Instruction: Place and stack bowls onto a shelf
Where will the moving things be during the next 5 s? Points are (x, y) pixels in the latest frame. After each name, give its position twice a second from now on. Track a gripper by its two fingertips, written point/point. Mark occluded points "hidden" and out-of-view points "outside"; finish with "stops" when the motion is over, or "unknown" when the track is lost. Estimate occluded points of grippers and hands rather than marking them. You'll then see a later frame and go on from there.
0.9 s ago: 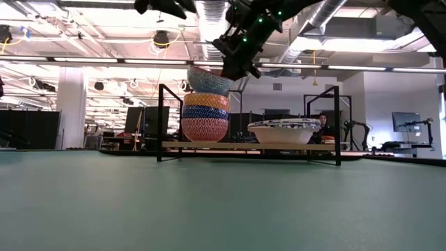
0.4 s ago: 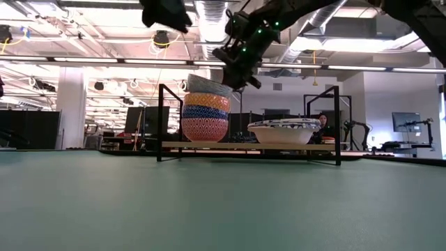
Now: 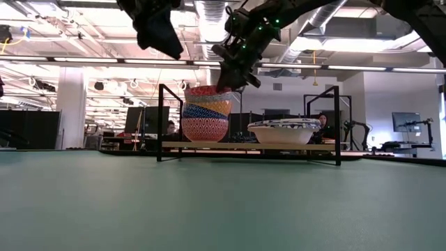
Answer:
robot's left gripper: (181, 57)/(183, 51) (181, 51)/(184, 45) (182, 11)/(183, 5) (169, 4)/(169, 4) (153, 8)/(153, 8) (139, 35)/(139, 35) (137, 43)/(137, 43) (135, 55)/(135, 55) (119, 42)/(119, 42) (116, 63)/(116, 63) (119, 64)/(119, 64)
robot's right gripper: (216, 91)/(221, 95) (220, 74)/(229, 82) outside/(244, 6) outside outside (326, 2)/(326, 2) (334, 28)/(334, 28) (356, 32)/(355, 32) (382, 21)/(381, 21) (381, 41)/(380, 41) (380, 36)/(379, 36)

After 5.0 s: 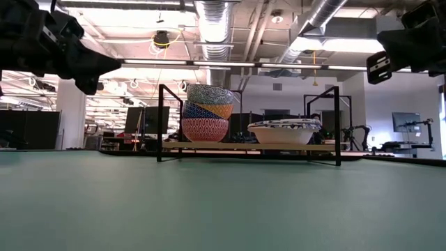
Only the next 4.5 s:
robot's left gripper: (119, 64)/(119, 64) (119, 75)/(119, 75) (120, 64)/(120, 64) (118, 72)/(118, 72) (118, 72)/(118, 72) (118, 71)/(118, 71) (114, 68)/(114, 68) stops
robot's right gripper: (380, 36)/(379, 36) (381, 45)/(378, 46) stops

